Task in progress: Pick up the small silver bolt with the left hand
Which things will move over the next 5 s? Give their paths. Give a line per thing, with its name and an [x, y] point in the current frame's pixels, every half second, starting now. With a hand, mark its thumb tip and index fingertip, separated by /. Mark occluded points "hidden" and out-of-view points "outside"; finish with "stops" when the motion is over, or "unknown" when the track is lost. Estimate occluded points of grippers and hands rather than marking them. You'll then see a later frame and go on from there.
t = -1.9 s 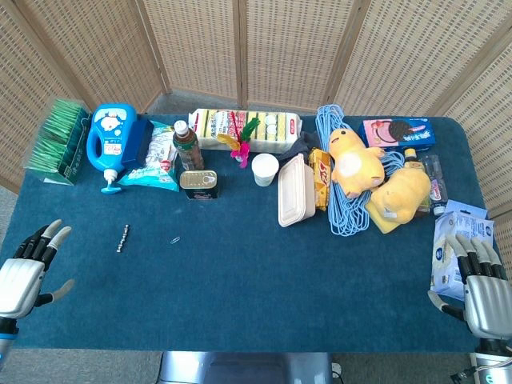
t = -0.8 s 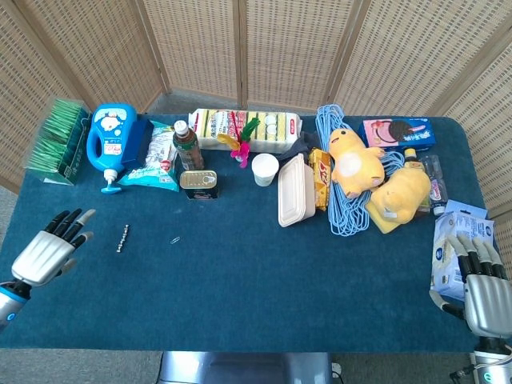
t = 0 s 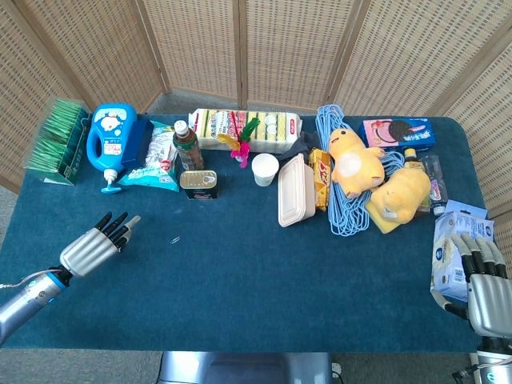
left robot hand: [118, 250]/[130, 232] [122, 247]/[142, 229] [126, 247]/[145, 230] [133, 245]/[155, 227] [142, 243]/[165, 224] [138, 242]/[160, 217] [113, 243]/[125, 216] [105, 244]/[111, 223] [108, 242]/[112, 228] [111, 242]/[114, 231] [112, 239]/[114, 230]
right robot hand: [432, 290]/[452, 234] [432, 290]/[452, 234] [430, 291]/[450, 234] [430, 292]/[450, 235] [430, 292]/[450, 235] [429, 292]/[449, 235] [427, 293]/[445, 237] stops

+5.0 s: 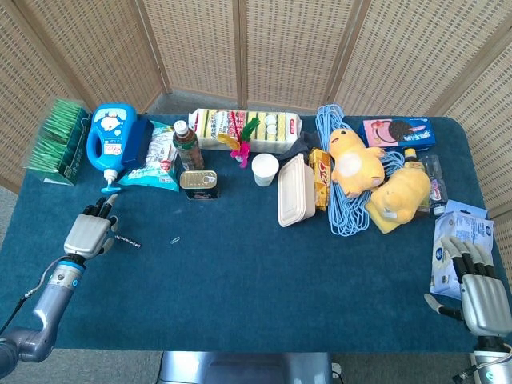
left robot hand: [112, 239]/[114, 230] [114, 240]/[116, 231] [116, 241]/[118, 232] [115, 240]/[117, 232] [113, 239]/[116, 231] [116, 239]/[117, 232] [117, 238]/[119, 230] [117, 238]/[121, 230] [120, 239]/[123, 230] stops

